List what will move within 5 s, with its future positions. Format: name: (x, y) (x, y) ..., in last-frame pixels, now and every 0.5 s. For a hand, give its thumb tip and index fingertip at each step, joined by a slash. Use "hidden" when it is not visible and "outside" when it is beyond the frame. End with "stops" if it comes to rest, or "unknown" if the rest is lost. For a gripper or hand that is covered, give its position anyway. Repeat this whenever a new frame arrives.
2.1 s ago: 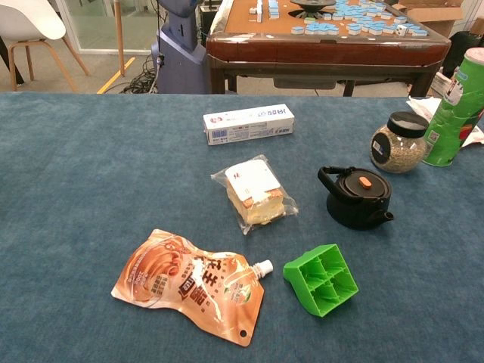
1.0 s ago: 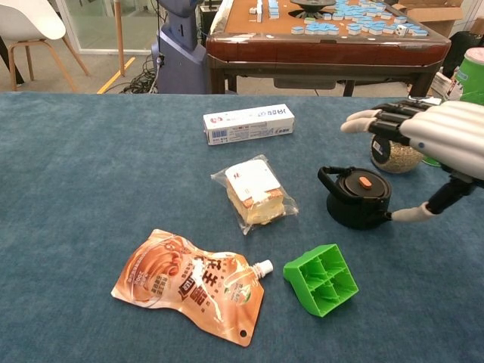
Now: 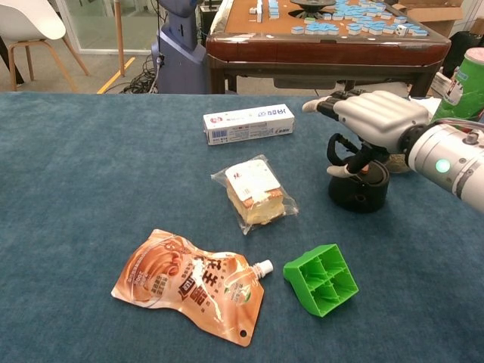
black teapot with orange knob: (358, 180) (358, 181) (360, 181) (365, 182) (370, 185) (370, 185) (370, 185) (368, 188) (362, 195) (358, 203) (358, 203)
right robot hand: (329, 170)/(304, 108) (324, 188)/(294, 120) (328, 191)/(294, 123) (346, 186)/(309, 117) (416, 187)/(369, 106) (428, 183)/(384, 110) (431, 192)/(384, 126) (432, 204)/(381, 138) (443, 227)/(380, 154) (456, 248)/(383, 163) (431, 234)/(380, 167)

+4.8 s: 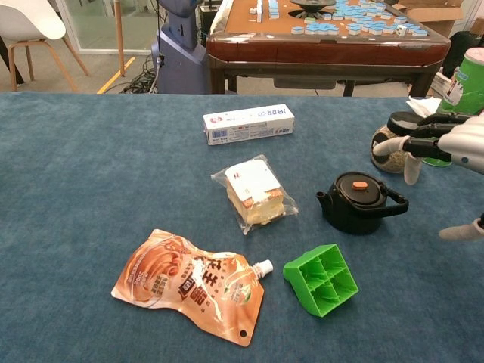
black teapot with orange knob: (358, 203) (358, 203) (358, 203) (364, 205) (372, 209) (372, 209) (372, 210) (374, 213) (379, 214) stops
right robot hand: (441, 234)/(375, 151) (417, 234)/(386, 190) (402, 247)/(374, 203) (429, 250)/(397, 209) (429, 250)/(397, 209) (425, 262)/(398, 220) (432, 269)/(407, 228) (442, 279)/(419, 242) (447, 281)/(429, 247) (430, 267)/(443, 240) (420, 250)/(448, 219)

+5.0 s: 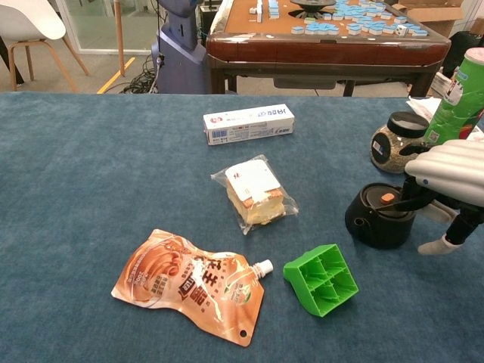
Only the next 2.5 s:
black teapot with orange knob: (382, 214) (399, 218) (402, 216) (402, 213) stops
right robot hand: (420, 250)/(448, 219) (418, 232)/(458, 195) (393, 213)/(456, 178) (379, 203)/(452, 171) (374, 180)/(448, 167) (372, 183)/(444, 172)

